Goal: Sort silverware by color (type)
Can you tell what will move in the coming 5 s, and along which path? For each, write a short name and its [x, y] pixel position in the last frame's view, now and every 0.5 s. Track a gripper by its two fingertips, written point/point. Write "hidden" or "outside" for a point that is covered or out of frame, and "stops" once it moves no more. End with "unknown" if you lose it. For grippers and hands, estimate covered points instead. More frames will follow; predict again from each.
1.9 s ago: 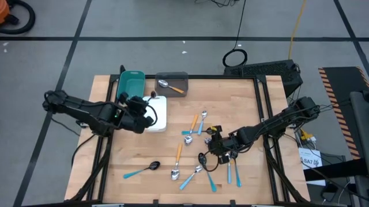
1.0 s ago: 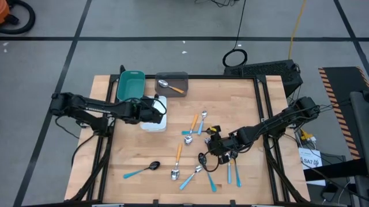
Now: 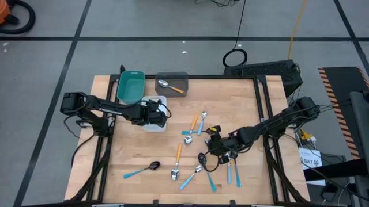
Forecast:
robot's left gripper: [154, 113]/[155, 113] [154, 114]/[155, 115] [153, 114]/[156, 116] [155, 107]/[158, 110] [165, 120]/[168, 123] [172, 134]/[174, 138] [171, 142]/[173, 146] [166, 153]/[168, 158] [164, 158]/[165, 162] stops
robot's right gripper: [210, 149]/[208, 143] [210, 149]/[208, 143] [210, 149]/[208, 143] [210, 149]/[208, 143] [212, 148]/[211, 142] [210, 149]/[209, 143] [200, 152]/[199, 146] [186, 161]/[183, 155] [179, 158]/[175, 153] [182, 153]/[178, 148] [182, 155]/[180, 153]

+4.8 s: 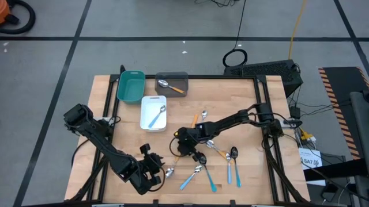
silver spoon with orange handle: [175, 161] [176, 161] [177, 162] [176, 162] [176, 162] [182, 159] [189, 155] [193, 147] [188, 122] [183, 97] [183, 75]
robot's left gripper: [163, 158]/[165, 163] [163, 158]/[165, 163] [164, 157]/[166, 161] [165, 155]/[166, 160] [165, 155]/[166, 160] [165, 155]/[166, 159] [161, 151]/[163, 155] [159, 146]/[160, 150] [158, 146]/[159, 150] [160, 139]/[161, 143] [163, 136]/[164, 140]
robot's right gripper: [182, 154]/[180, 151] [183, 159]/[182, 156] [179, 166]/[175, 159] [178, 165]/[175, 159] [177, 162]/[177, 161] [180, 160]/[179, 159] [189, 157]/[188, 155] [197, 146]/[196, 144] [190, 128]/[190, 127] [184, 97]/[184, 96] [184, 77]/[184, 76]

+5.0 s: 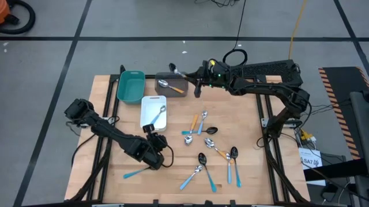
silver spoon with orange handle: [183, 75] [180, 74] [178, 72] [176, 72] [173, 75] [173, 77] [172, 82] [171, 87] stops
robot's left gripper: [163, 136]/[164, 140] [169, 137]/[170, 141] [169, 137]/[170, 142] [169, 138]/[170, 142] [169, 137]/[170, 142] [169, 137]/[170, 142] [169, 137]/[170, 142] [169, 137]/[170, 142] [169, 138]/[170, 142] [175, 135]/[177, 139] [177, 123]/[180, 126]
robot's right gripper: [184, 77]/[184, 76] [180, 71]/[180, 69] [176, 70]/[176, 69] [177, 73]/[177, 71] [174, 77]/[175, 76] [173, 78]/[174, 77] [173, 80]/[174, 77] [176, 81]/[176, 78] [195, 98]/[196, 95] [211, 123]/[211, 120] [214, 127]/[215, 124]

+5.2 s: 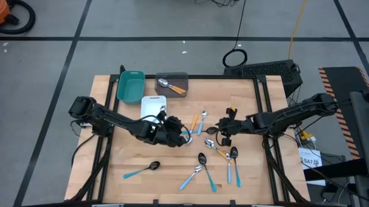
robot's left gripper: [181, 120]/[184, 124] [191, 118]/[194, 121] [195, 114]/[202, 121] [201, 116]/[208, 123] [195, 117]/[201, 123] [197, 120]/[203, 126] [197, 119]/[202, 125] [198, 119]/[203, 124] [200, 121]/[202, 124] [201, 121]/[202, 122] [201, 117]/[201, 117]
robot's right gripper: [215, 128]/[215, 125] [219, 124]/[220, 121] [221, 124]/[222, 121] [231, 124]/[232, 121] stops

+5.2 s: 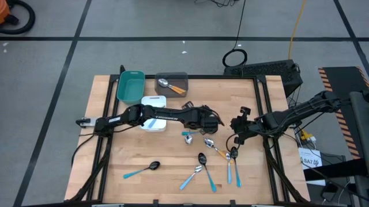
small silver spoon with light blue handle: hidden hidden [192, 115] [165, 110] [158, 108] [157, 108] [157, 109] [157, 109] [159, 110] hidden hidden
robot's left gripper: [195, 113]/[196, 113] [187, 107]/[187, 107] [187, 111]/[188, 111] [162, 108]/[162, 109] [153, 105]/[153, 106] [157, 107]/[157, 107] [155, 110]/[156, 110] [155, 110]/[156, 110] [155, 113]/[156, 113] stops
robot's right gripper: [230, 125]/[231, 122] [230, 130]/[231, 127] [231, 135]/[231, 132] [229, 135]/[229, 132] [226, 128]/[227, 125] [225, 127]/[225, 124] [225, 132]/[225, 129] stops

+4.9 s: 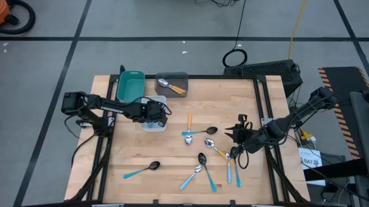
robot's left gripper: [155, 114]/[156, 114] [155, 114]/[156, 115] [156, 114]/[158, 115] [157, 114]/[159, 115] [154, 111]/[157, 113] [160, 116]/[163, 119] [161, 129]/[162, 133] [159, 126]/[160, 130] [158, 124]/[159, 128] stops

